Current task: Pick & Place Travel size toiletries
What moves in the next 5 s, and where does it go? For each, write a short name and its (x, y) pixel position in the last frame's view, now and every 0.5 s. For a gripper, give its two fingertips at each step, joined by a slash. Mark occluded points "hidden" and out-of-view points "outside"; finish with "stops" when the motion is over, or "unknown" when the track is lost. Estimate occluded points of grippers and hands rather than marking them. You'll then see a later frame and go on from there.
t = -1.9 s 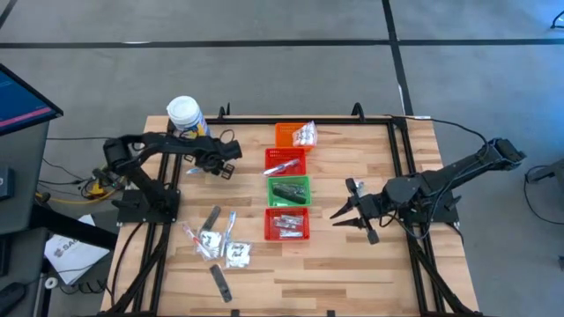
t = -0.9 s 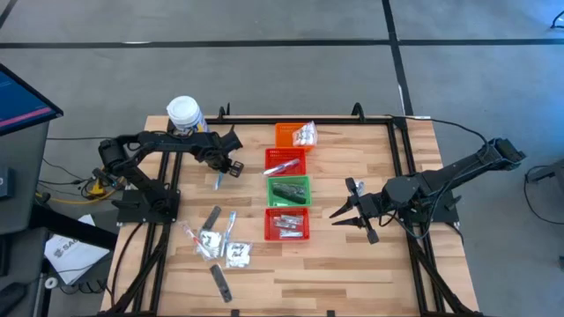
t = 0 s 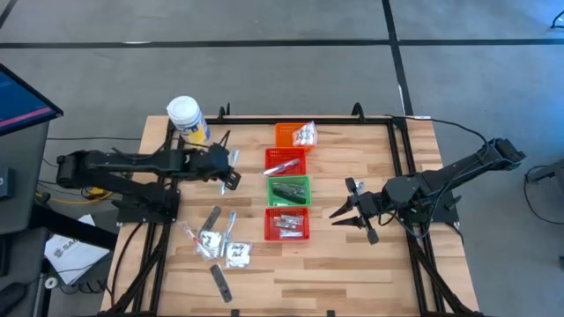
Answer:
blue wrapped toothbrush: (229, 172) (241, 178) (252, 188) (265, 214) (262, 221) (259, 228) (261, 234) (262, 234) (265, 232) stops
robot's left gripper: (232, 168)/(233, 168) (245, 174)/(246, 174) (257, 183)/(257, 184) (268, 213)/(269, 214) (269, 226)/(269, 227) (261, 232)/(261, 232) (266, 237)/(266, 238) stops
robot's right gripper: (331, 224)/(330, 219) (326, 228)/(324, 222) (323, 229)/(321, 224) (328, 236)/(325, 230) (310, 229)/(308, 224) (297, 223)/(296, 217) (277, 240)/(275, 230) (272, 247)/(268, 230) (266, 247)/(264, 234) (266, 243)/(265, 235) (265, 237)/(265, 236)

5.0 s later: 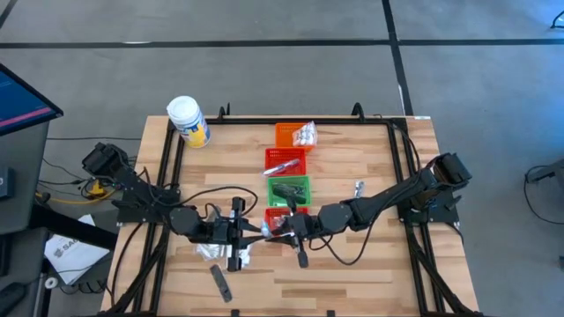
blue wrapped toothbrush: (266, 231) (266, 229) (265, 227) (265, 226) (265, 224) (265, 224) (263, 223) (264, 216) (277, 192) (281, 170) (290, 170)
robot's left gripper: (270, 234)/(270, 236) (269, 236)/(269, 239) (257, 227)/(258, 237) (263, 224)/(263, 237) (270, 220)/(270, 234) (270, 224)/(270, 231) (270, 231)/(270, 231) (267, 226)/(267, 227) (280, 197)/(280, 198) (280, 174)/(280, 174) (289, 171)/(289, 172)
robot's right gripper: (265, 237)/(265, 236) (265, 238)/(265, 237) (265, 236)/(265, 235) (264, 234)/(264, 234) (264, 234)/(264, 234) (264, 232)/(264, 231) (265, 235)/(265, 229) (286, 234)/(285, 224) (309, 228)/(309, 221) (319, 216)/(321, 210) (329, 212)/(330, 206)

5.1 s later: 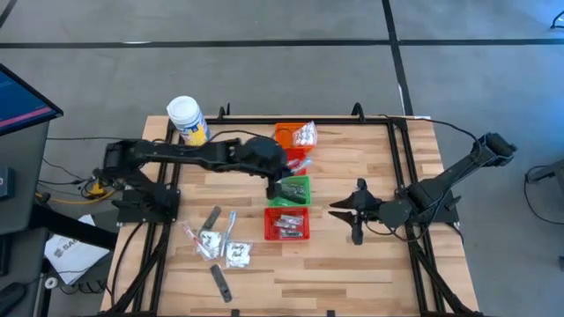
blue wrapped toothbrush: (292, 171) (292, 166) (285, 163) (284, 163) (279, 161) (277, 153) (279, 158) stops
robot's left gripper: (293, 172)/(293, 173) (294, 165)/(294, 165) (281, 162)/(281, 163) (280, 165)/(280, 165) (274, 163)/(275, 163) (273, 155)/(273, 156) (275, 161)/(275, 161) stops
robot's right gripper: (329, 212)/(330, 206) (340, 210)/(340, 204) (344, 211)/(343, 205) (351, 218)/(349, 212) (367, 212)/(364, 206) (365, 210)/(362, 203) (361, 207)/(358, 201) stops

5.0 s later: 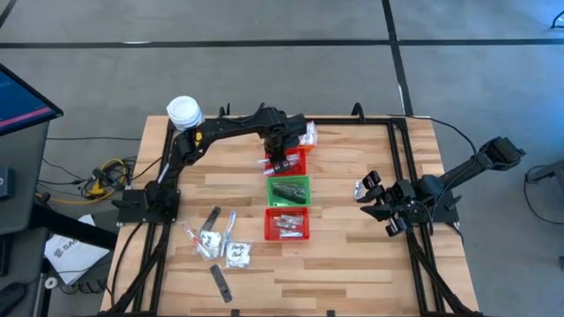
robot's left gripper: (275, 158)/(276, 162) (294, 154)/(294, 154) (292, 154)/(292, 154) (288, 158)/(288, 158) (292, 150)/(292, 150) (292, 156)/(292, 156) (278, 176)/(278, 176) (262, 192)/(262, 192) (256, 208)/(256, 208) (249, 227)/(249, 227) (242, 244)/(242, 244)
robot's right gripper: (360, 208)/(357, 202) (359, 209)/(356, 202) (358, 209)/(355, 203) (358, 210)/(355, 203) (358, 209)/(355, 203) (358, 209)/(355, 203) (359, 205)/(356, 199) (355, 194)/(353, 188) (347, 189)/(345, 183) (324, 201)/(322, 194) (302, 209)/(300, 202)

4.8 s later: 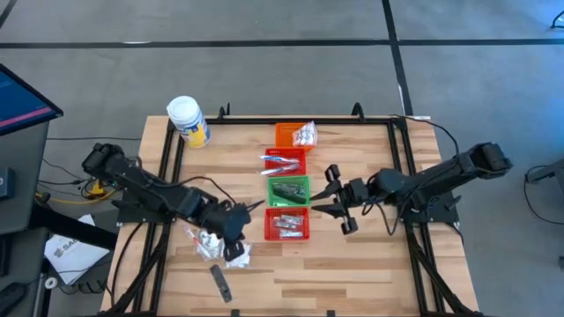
white sachet: (209, 243) hidden hidden (209, 243) (209, 243) (209, 243) (208, 242) (207, 241) (209, 235) (224, 233) (229, 233)
dark wrapped comb: (210, 223) (210, 223) (210, 223) (210, 223) (210, 223) (210, 223) (210, 223) (210, 223) (215, 219) (222, 213) (223, 211)
blue wrapped toothbrush: (227, 233) (227, 233) (227, 233) (227, 233) (227, 233) (227, 233) (227, 233) (227, 233) (229, 233) (242, 233) (247, 232)
red wrapped toothbrush: (196, 240) hidden hidden hidden hidden hidden hidden hidden (194, 228) stops
robot's left gripper: (245, 238)/(245, 238) (236, 253)/(237, 253) (228, 262)/(228, 262) (213, 252)/(213, 253) (195, 267)/(195, 267) (193, 270)/(193, 270) (192, 261)/(192, 261) (185, 254)/(185, 254) (187, 240)/(187, 240) (203, 234)/(204, 234) (225, 238)/(226, 239)
robot's right gripper: (310, 207)/(309, 200) (291, 212)/(289, 205) (276, 215)/(272, 209) (273, 215)/(270, 208) (273, 215)/(270, 209) stops

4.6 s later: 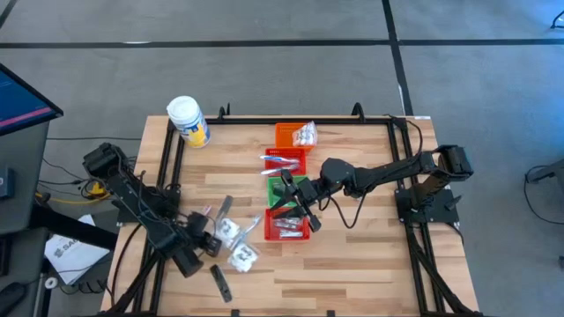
white sachet: (227, 232) (229, 233) (231, 234) (235, 236) (239, 239) (241, 237) (240, 232) (248, 243) (256, 254) (263, 257) (271, 257)
white sachet: (243, 257) (246, 258) (249, 259) (254, 260) (262, 262) (266, 263) stops
blue wrapped toothbrush: (245, 232) (247, 232) (249, 232) (252, 233) (255, 236) stops
robot's left gripper: (210, 236)/(210, 236) (223, 233)/(225, 234) (217, 227)/(226, 229) (225, 235)/(233, 237) (229, 238)/(234, 240) (232, 240)/(232, 240) (234, 234)/(234, 234) (234, 248)/(234, 248) (235, 260)/(235, 260) (257, 263)/(257, 263) (260, 257)/(260, 257)
robot's right gripper: (273, 218)/(269, 212) (273, 219)/(270, 213) (274, 222)/(270, 216) (274, 222)/(270, 216) (274, 222)/(270, 216) (275, 222)/(270, 214) (280, 235)/(272, 221) (289, 264)/(275, 249) (277, 253)/(269, 237) (282, 256)/(275, 241) (286, 269)/(278, 253)

